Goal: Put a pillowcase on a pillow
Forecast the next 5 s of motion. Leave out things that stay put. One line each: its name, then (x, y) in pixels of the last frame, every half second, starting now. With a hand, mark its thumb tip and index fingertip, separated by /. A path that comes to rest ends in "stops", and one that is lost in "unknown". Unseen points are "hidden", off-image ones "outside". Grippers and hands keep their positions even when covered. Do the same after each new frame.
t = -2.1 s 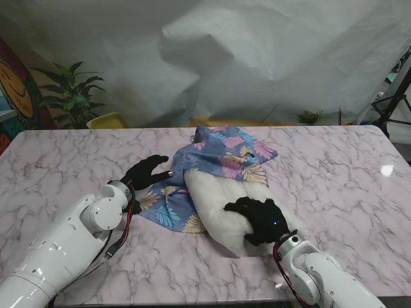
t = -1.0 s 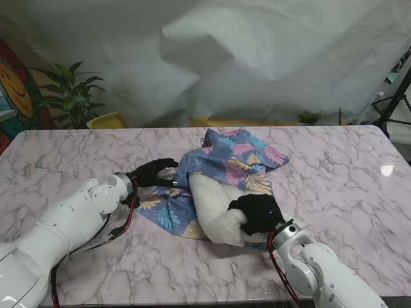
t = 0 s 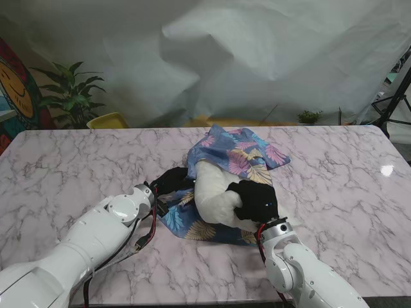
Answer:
white pillow: (233, 190) (231, 183) (228, 176) (241, 170) (249, 168) (252, 169) (254, 170) (251, 171) (250, 173) stops
blue leaf-patterned pillowcase: (223, 189) (222, 190) (220, 191) (230, 193) (240, 195) (244, 199) (246, 200) (244, 200) (245, 201) stops
left robot hand: (195, 184)/(191, 172) (195, 188)/(192, 176) (196, 190)/(194, 177) (205, 196)/(200, 182) (210, 200)/(206, 185) (213, 207)/(211, 192) (212, 207)/(211, 191) (209, 201)/(207, 186) (207, 204)/(205, 189) (204, 210)/(204, 197) (207, 209)/(211, 199)
right robot hand: (235, 210)/(227, 190) (231, 200)/(224, 177) (227, 191)/(221, 165) (233, 178)/(236, 151) (238, 180)/(243, 155) (239, 183)/(243, 160) (236, 189)/(243, 165) (233, 200)/(243, 174) (238, 204)/(243, 182) (244, 204)/(242, 185) (244, 204)/(241, 187)

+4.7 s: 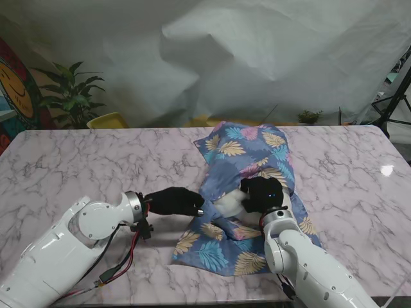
blue leaf-patterned pillowcase: (245, 202) (246, 204) (247, 206) (250, 208) (252, 208) (252, 207) (252, 207) (250, 205) (249, 205) (250, 203) (253, 202)
left robot hand: (202, 212)/(204, 201) (211, 207)/(217, 197) (220, 202)/(231, 193) (225, 204)/(239, 194) (223, 212)/(238, 196) (223, 211)/(237, 196) (224, 209)/(238, 194) (222, 205)/(235, 191) (223, 205)/(235, 190) (224, 206)/(237, 193) (223, 210)/(232, 200)
right robot hand: (243, 203)/(241, 185) (245, 205)/(241, 188) (246, 207)/(241, 192) (250, 208)/(243, 194) (253, 203)/(249, 189) (233, 211)/(240, 202) (234, 219)/(243, 216) (227, 212)/(227, 223) (222, 212)/(225, 226) (224, 204)/(227, 213) (226, 192)/(230, 202)

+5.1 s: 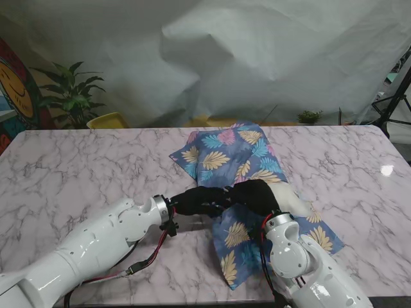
white pillow: (245, 178) (245, 178) (244, 179) (244, 184) (244, 189) (243, 189) (243, 187) (241, 187) (239, 187) (236, 188) (235, 188)
blue leaf-patterned pillowcase: (253, 201) (252, 201) (251, 203) (249, 209) (247, 214) (248, 214) (248, 212) (246, 208) (244, 209) stops
left robot hand: (222, 210)/(231, 201) (211, 186)/(223, 178) (234, 184)/(248, 171) (235, 202)/(249, 190) (236, 216)/(250, 205) (236, 216)/(250, 208) (236, 216)/(251, 210) (238, 218)/(253, 212) (238, 217)/(249, 207) (232, 215)/(247, 204) (232, 212)/(247, 201)
right robot hand: (226, 190)/(230, 201) (228, 192)/(234, 202) (220, 198)/(227, 209) (229, 202)/(236, 219) (237, 207)/(244, 229) (239, 224)/(250, 239) (255, 231)/(273, 237) (260, 212)/(283, 210) (238, 194)/(252, 198) (235, 209)/(238, 193) (250, 205)/(261, 186)

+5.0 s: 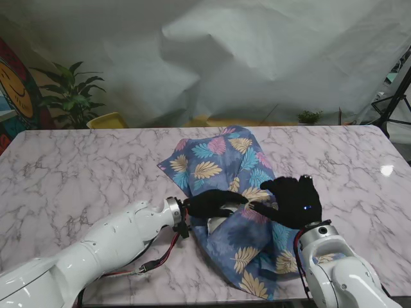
white pillow: (235, 188) (232, 187) (225, 185) (218, 184) (214, 189) (209, 195) stops
blue leaf-patterned pillowcase: (241, 209) (239, 209) (234, 207) (229, 205) (226, 207) (223, 209) (221, 206) (222, 208) (222, 208) (222, 204) (223, 203)
left robot hand: (232, 212)/(247, 201) (232, 208)/(244, 187) (225, 214)/(238, 187) (228, 207)/(235, 194) (232, 210)/(236, 200) (233, 208)/(237, 200) (232, 211)/(238, 200) (232, 214)/(242, 200) (231, 209)/(240, 188) (249, 209)/(248, 187) (220, 189)/(223, 169)
right robot hand: (250, 205)/(261, 186) (245, 232)/(257, 220) (245, 227)/(256, 210) (253, 213)/(261, 196) (255, 204)/(251, 182) (259, 196)/(252, 180) (251, 181)/(246, 165) (252, 196)/(247, 186) (254, 194)/(263, 169) (243, 218)/(257, 200) (249, 224)/(256, 200)

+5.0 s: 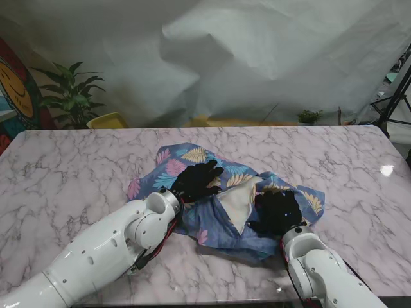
white pillow: (208, 198) (209, 199) (209, 201) (211, 204) (212, 205) stops
blue leaf-patterned pillowcase: (223, 203) (224, 206) (224, 208) (225, 210) (226, 212) stops
left robot hand: (220, 189)/(223, 169) (212, 195)/(216, 176) (209, 201)/(212, 182) (210, 205)/(213, 186) (211, 207)/(215, 187) (212, 208)/(216, 188) stops
right robot hand: (249, 224)/(256, 200) (256, 220)/(262, 196) (251, 200)/(259, 176) (248, 196)/(255, 173) (254, 198)/(256, 174) (264, 198)/(262, 173) (274, 199)/(268, 173) (245, 196)/(242, 182) (235, 188)/(239, 180) (250, 201)/(255, 183) (246, 230)/(246, 205)

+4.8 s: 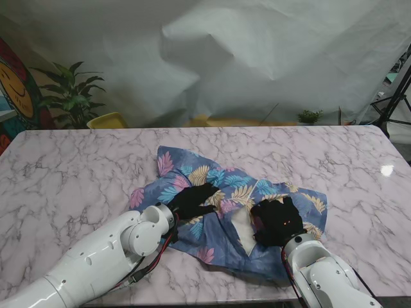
white pillow: (215, 206) (214, 206) (214, 206) (209, 205) (205, 203) (202, 201) stops
blue leaf-patterned pillowcase: (227, 214) (227, 214) (227, 214) (222, 210) (218, 205) (212, 203) (207, 202) (208, 203) stops
left robot hand: (216, 208)/(219, 189) (215, 208)/(218, 189) (215, 208)/(217, 189) (209, 207)/(211, 188) (205, 205)/(206, 186) (196, 194)/(194, 177) (189, 192)/(186, 174) (194, 193)/(191, 175) (199, 186)/(198, 167) (212, 181)/(222, 162) (224, 194)/(241, 181)
right robot hand: (255, 237)/(252, 211) (230, 219)/(236, 194) (248, 211)/(261, 187) (255, 218)/(260, 192) (259, 215)/(259, 189) (260, 207)/(264, 182) (256, 200)/(261, 177) (240, 204)/(244, 188) (233, 211)/(234, 198) (236, 216)/(236, 203) (238, 214)/(238, 203)

